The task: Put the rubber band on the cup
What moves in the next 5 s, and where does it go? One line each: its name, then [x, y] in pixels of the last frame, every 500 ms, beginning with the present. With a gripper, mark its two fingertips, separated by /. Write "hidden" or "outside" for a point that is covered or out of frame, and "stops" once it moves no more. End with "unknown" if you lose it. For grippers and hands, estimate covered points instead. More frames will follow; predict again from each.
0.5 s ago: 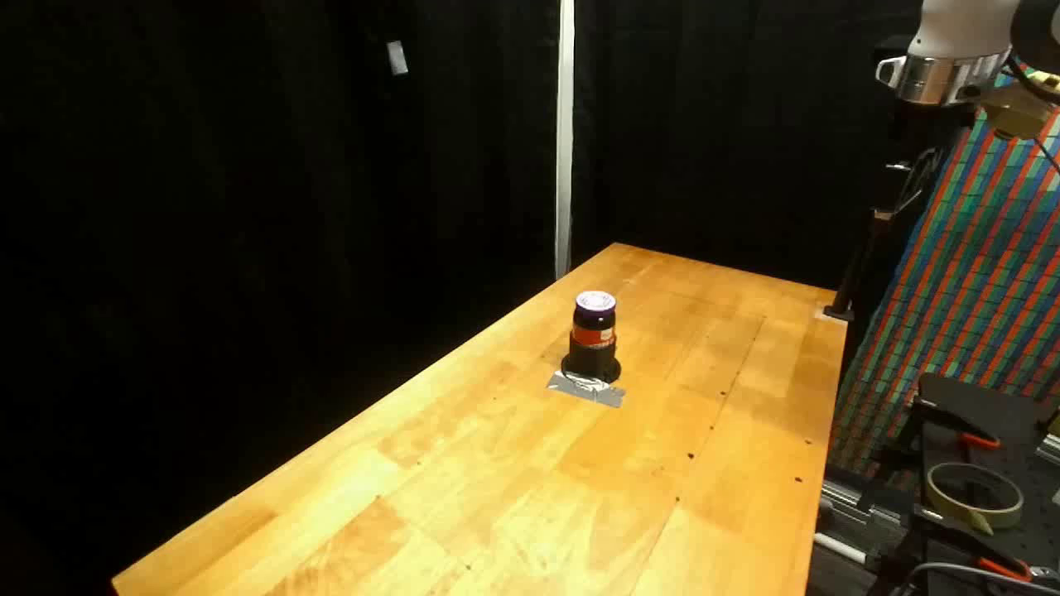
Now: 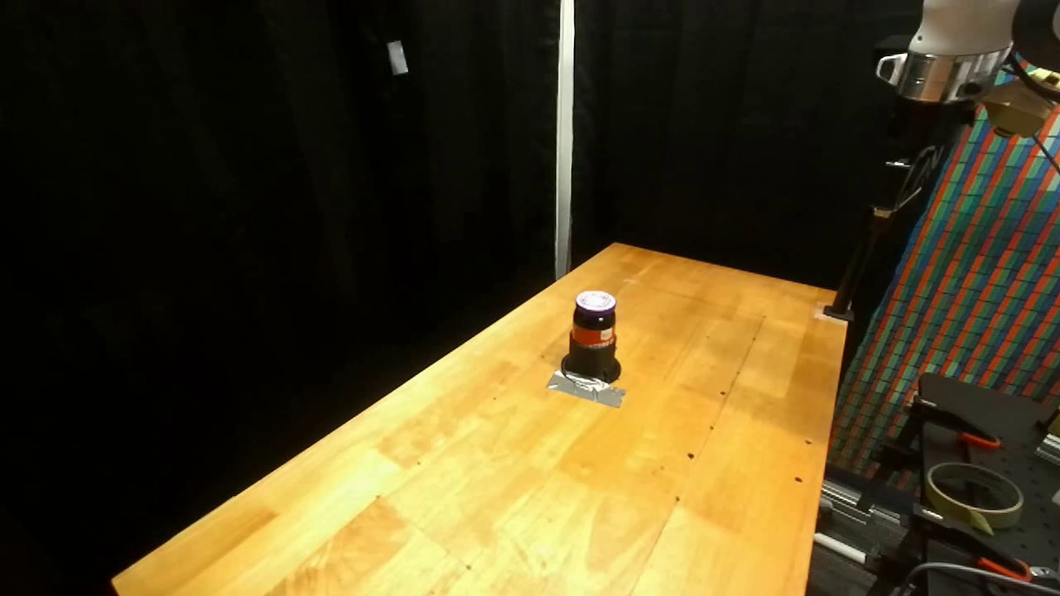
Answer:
thin rubber band: [883, 212] [821, 224] [759, 235] [676, 251] [616, 267] [588, 282] [580, 295] [588, 303] [593, 305] stops
gripper: [902, 201]/[879, 228] [898, 203]/[875, 230] [802, 219]/[782, 247] [688, 244]/[659, 268] [628, 264]/[594, 286] [598, 280]/[562, 301] [597, 295]/[561, 315] [606, 303]/[568, 323] [612, 301]/[573, 321] [616, 298]/[577, 320] [626, 302]/[587, 326]

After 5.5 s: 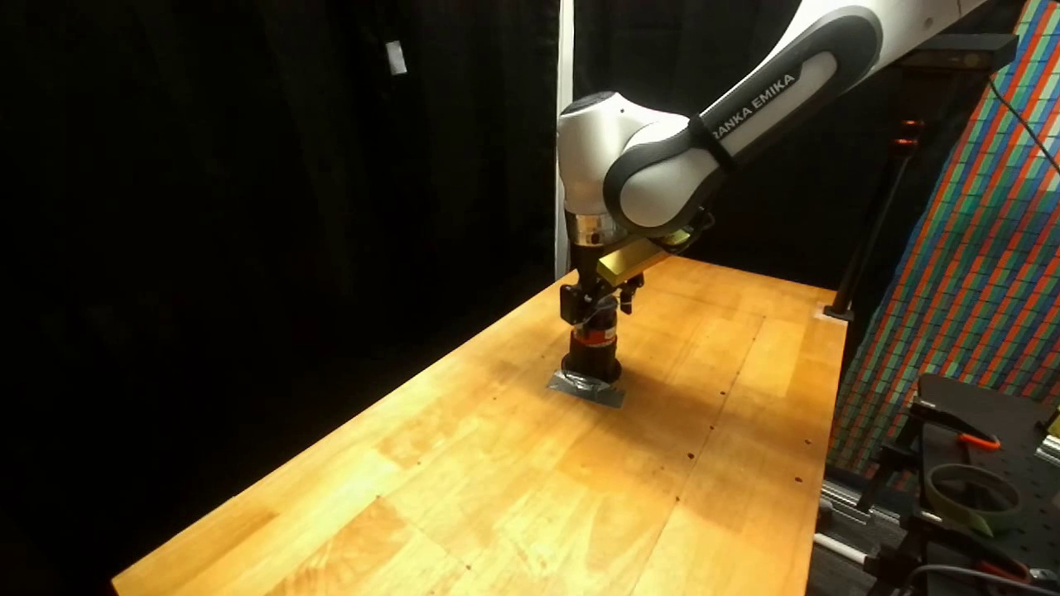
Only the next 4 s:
thin rubber band: [600, 313] [606, 315] [629, 324] [625, 326] [619, 320] [616, 318] [616, 321] [598, 321] [595, 321]
gripper: [625, 311]/[587, 334] [632, 314]/[593, 335] [672, 321]/[637, 342] [664, 336]/[650, 344] [651, 324]/[648, 325] [651, 328]/[648, 329] [649, 329]/[647, 330] [636, 313]/[634, 312] [620, 297]/[611, 295]

